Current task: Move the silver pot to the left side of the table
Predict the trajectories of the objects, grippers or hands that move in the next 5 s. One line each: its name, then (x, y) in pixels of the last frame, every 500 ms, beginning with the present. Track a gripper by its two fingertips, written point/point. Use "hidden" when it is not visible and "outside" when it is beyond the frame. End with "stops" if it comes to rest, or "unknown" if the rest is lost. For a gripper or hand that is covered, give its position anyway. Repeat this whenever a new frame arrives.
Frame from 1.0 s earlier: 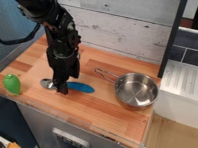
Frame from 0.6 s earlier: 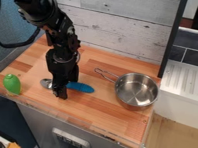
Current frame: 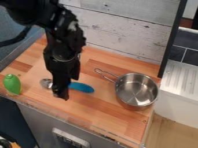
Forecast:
silver pot: (136, 91) (136, 91) (136, 90) (136, 89) (135, 87) (132, 85) (129, 83) (100, 69) (69, 55) (38, 54) (24, 59)
black robot gripper: (66, 99)/(76, 79) (91, 115)/(100, 92) (104, 115)/(113, 93) (117, 115)/(126, 94) (125, 112)/(133, 95) (124, 106)/(130, 95) (124, 100)/(127, 95) (96, 86)/(98, 80) (66, 71)/(67, 66) (37, 69)/(39, 65) (26, 72)/(27, 67)

